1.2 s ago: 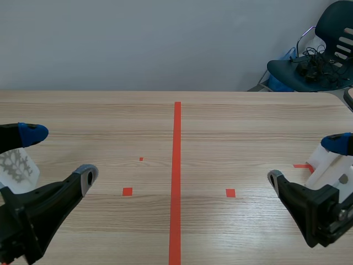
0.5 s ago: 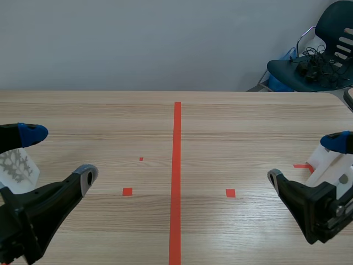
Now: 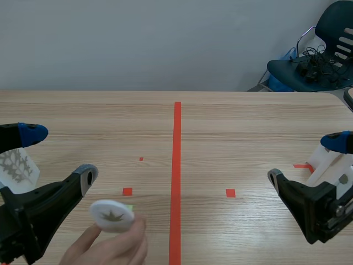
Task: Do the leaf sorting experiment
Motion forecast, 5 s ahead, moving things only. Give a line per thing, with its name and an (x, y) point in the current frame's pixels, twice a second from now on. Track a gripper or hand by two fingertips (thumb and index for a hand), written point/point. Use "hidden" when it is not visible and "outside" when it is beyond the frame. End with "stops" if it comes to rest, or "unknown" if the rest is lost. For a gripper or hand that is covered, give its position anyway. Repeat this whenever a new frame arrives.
white tile with maple leaf: (113, 217) (141, 196) (169, 175) (174, 171) (174, 171) (172, 173) (173, 147) (205, 118) (264, 157) (323, 195) (322, 195)
white tile with narrow leaf: (329, 171) (329, 171) (329, 171) (329, 171) (329, 171) (329, 171) (329, 171) (331, 171) (336, 172) (341, 173) (341, 173)
human hand: (99, 225)/(141, 219) (117, 226)/(151, 221) (134, 226)/(161, 223) outside outside outside outside outside outside outside outside
robot's left gripper: (45, 136)/(89, 167) (45, 136)/(89, 167) (45, 136)/(89, 167) (45, 136)/(89, 167) (45, 136)/(89, 167) (45, 136)/(89, 167) (45, 136)/(89, 167) (46, 136)/(89, 169) (47, 135)/(90, 168) (49, 127)/(91, 161) (49, 127)/(91, 161)
robot's right gripper: (278, 168)/(329, 140) (278, 168)/(329, 140) (278, 168)/(329, 140) (229, 139)/(274, 110) (166, 166)/(203, 145) (155, 175)/(178, 162) (166, 164)/(168, 163) (215, 108)/(218, 107) (309, 168)/(313, 168) (327, 190)/(330, 190) (320, 185)/(339, 186)

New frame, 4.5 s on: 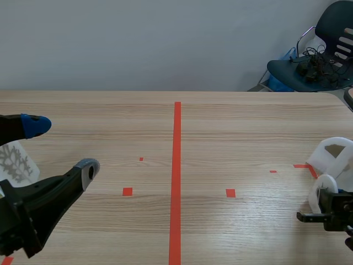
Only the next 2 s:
robot's right gripper: (327, 190)/(330, 190) (320, 185)/(339, 186) (311, 125)/(341, 123) (265, 114)/(317, 89) (252, 158)/(304, 122)

